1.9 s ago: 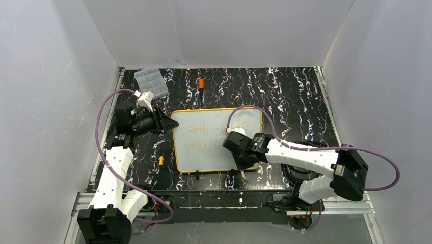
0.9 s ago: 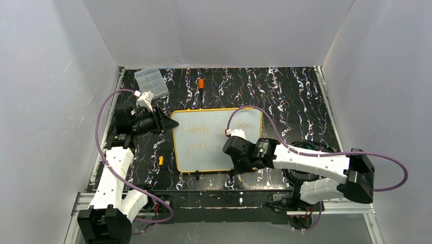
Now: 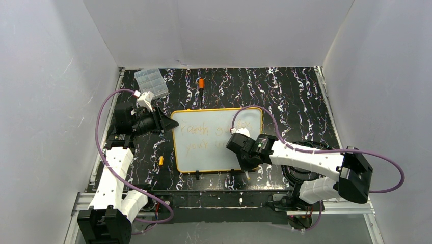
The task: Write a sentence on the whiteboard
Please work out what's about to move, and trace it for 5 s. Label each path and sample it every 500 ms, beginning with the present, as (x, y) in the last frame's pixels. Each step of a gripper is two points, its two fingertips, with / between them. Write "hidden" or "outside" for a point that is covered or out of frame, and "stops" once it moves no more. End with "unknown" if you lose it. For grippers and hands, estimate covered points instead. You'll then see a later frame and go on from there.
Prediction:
white marker pen: (242, 166) (242, 167) (242, 161) (236, 162) (226, 171) (220, 183) (219, 185) (223, 179) (226, 172) (233, 162) (233, 161)
robot's left gripper: (175, 123)/(178, 123) (175, 123)/(178, 123) (173, 123)/(179, 123) (162, 107)/(177, 111) (183, 134)/(191, 152) (200, 155)/(201, 172) (213, 172)/(210, 187) (213, 184)/(213, 186) (210, 182)/(210, 184) (216, 168)/(217, 170) (217, 169)/(218, 170)
robot's right gripper: (244, 168)/(246, 167) (244, 169)/(247, 168) (244, 168)/(247, 168) (237, 150)/(239, 149) (227, 178)/(228, 176) (220, 189)/(221, 188) (219, 191)/(220, 191) (220, 192)/(221, 191) (224, 179)/(228, 171) (222, 164)/(226, 156) (219, 164)/(221, 160)

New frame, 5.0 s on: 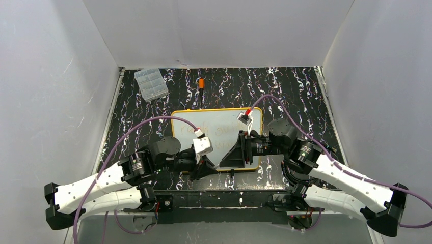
white marker pen: (233, 161) (233, 161) (234, 161) (230, 141) (238, 110) (247, 90) (254, 85) (258, 85) (256, 89) (244, 106) (227, 132)
orange marker cap: hidden hidden hidden hidden (161, 160) (161, 160) (161, 160) (161, 160) (161, 160) (155, 126) (186, 140)
robot's left gripper: (217, 168)/(218, 170) (217, 169)/(218, 171) (217, 168)/(218, 171) (185, 146)/(199, 158) (159, 141)/(178, 143) (149, 149)/(164, 142) (155, 161)/(163, 157) (156, 161)/(163, 158) (160, 160)/(161, 159) (150, 124)/(151, 123) (192, 137)/(192, 138)
robot's right gripper: (219, 164)/(221, 160) (220, 165)/(221, 162) (221, 164)/(221, 163) (228, 139)/(229, 138) (237, 100)/(239, 99) (246, 85)/(248, 84) (254, 82)/(256, 81) (257, 83)/(259, 82) (255, 87)/(257, 86) (244, 103)/(246, 101) (227, 132)/(228, 130)

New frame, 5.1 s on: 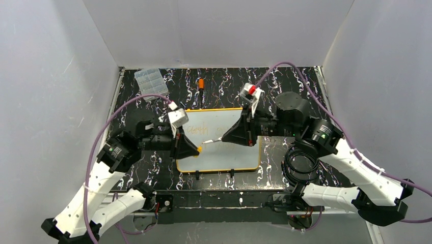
white marker pen: (222, 139) (220, 151) (219, 153) (218, 157) (217, 160) (220, 160) (222, 160) (223, 135) (268, 83) (275, 129) (273, 142)
orange marker cap: (198, 150) (201, 160) (202, 162) (203, 166) (203, 169) (207, 170) (209, 170) (207, 139) (258, 80) (271, 120) hidden
robot's left gripper: (199, 150)/(199, 151) (202, 160)/(202, 161) (202, 163)/(202, 165) (204, 166)/(204, 167) (203, 169)/(203, 170) (208, 168)/(208, 170) (210, 169)/(210, 170) (210, 133)/(217, 151) (165, 91)/(183, 91) (139, 118)/(158, 111) (132, 121)/(153, 115)
robot's right gripper: (222, 137)/(223, 136) (222, 148)/(222, 147) (221, 150)/(222, 148) (218, 155)/(218, 154) (215, 159)/(215, 158) (216, 161)/(217, 160) (218, 162)/(218, 161) (219, 137)/(220, 135) (260, 77)/(262, 76) (275, 121)/(277, 121) (269, 123)/(289, 126)

